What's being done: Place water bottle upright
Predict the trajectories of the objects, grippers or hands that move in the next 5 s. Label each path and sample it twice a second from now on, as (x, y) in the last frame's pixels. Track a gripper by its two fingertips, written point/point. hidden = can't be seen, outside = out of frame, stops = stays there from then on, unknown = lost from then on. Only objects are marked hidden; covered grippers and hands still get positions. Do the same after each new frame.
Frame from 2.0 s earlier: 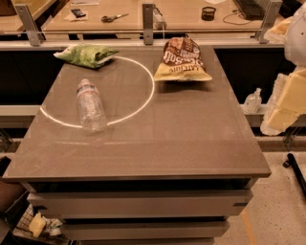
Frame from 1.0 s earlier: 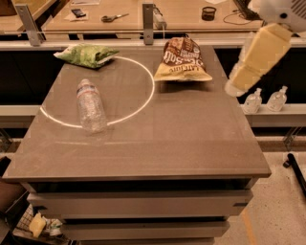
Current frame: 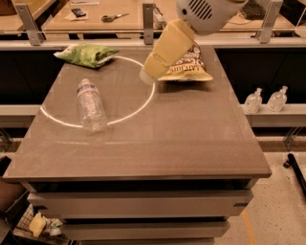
robot gripper with yellow fingers: (145, 80)/(182, 9) (125, 76)/(166, 11) (119, 75)/(162, 11) (103, 69)/(157, 19) (89, 72)/(159, 36) (77, 79)/(159, 53) (67, 82)/(147, 57) (61, 87)/(137, 61) (59, 97)/(131, 73) (57, 102)/(128, 77) (55, 106)/(124, 81)

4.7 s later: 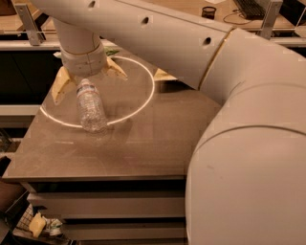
clear plastic water bottle: (91, 106) (91, 106) (91, 106) (93, 105) (99, 102) (99, 102) (99, 101) (103, 99) (109, 95) (119, 84) (127, 70)
robot gripper with yellow fingers: (56, 104)/(127, 79) (54, 107)/(122, 82) (58, 110)/(120, 87) (70, 111)/(117, 93) (87, 110)/(111, 98) (87, 109)/(111, 97) (87, 109)/(110, 97) (90, 106)/(114, 95) (97, 100)/(120, 91) (105, 91)/(129, 81) (115, 78)/(138, 67)

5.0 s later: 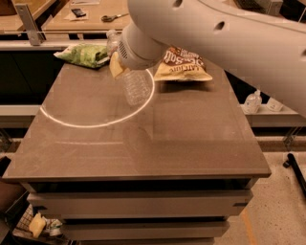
clear plastic water bottle: (127, 70) (124, 54) (113, 43) (98, 40) (88, 44) (86, 47) (86, 54) (90, 60) (92, 64) (93, 67) (93, 68)
robot gripper with yellow fingers: (115, 78)/(138, 67) (110, 63)/(134, 52) (99, 53)/(123, 42) (84, 49)/(109, 38) (73, 50)/(101, 41) (70, 53)/(100, 44) (70, 58)/(101, 48) (75, 64)/(105, 55) (78, 67)/(107, 59) stops

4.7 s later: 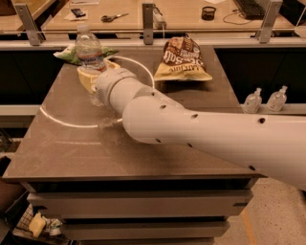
clear plastic water bottle: (93, 67) (92, 68) (93, 68) (92, 69) (90, 70) (89, 71) (88, 71) (88, 70) (90, 66) (92, 65) (93, 67)
robot gripper with yellow fingers: (78, 69)/(107, 61) (78, 69)/(106, 61) (78, 69)/(106, 62) (78, 70)/(105, 63) (76, 71)/(103, 64) (74, 72)/(101, 66) (73, 72)/(100, 66) (74, 70)/(100, 63) (77, 67)/(103, 58) (79, 66)/(104, 56) (81, 69)/(105, 57)

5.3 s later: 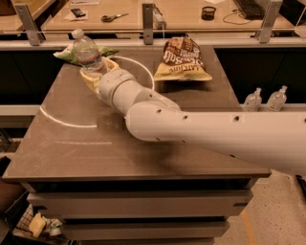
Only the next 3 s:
robot gripper with yellow fingers: (81, 70)/(105, 58) (82, 74)/(106, 62) (81, 75)/(105, 64) (81, 76)/(105, 64) (80, 76)/(105, 64) (80, 76)/(105, 64) (76, 78)/(104, 66)

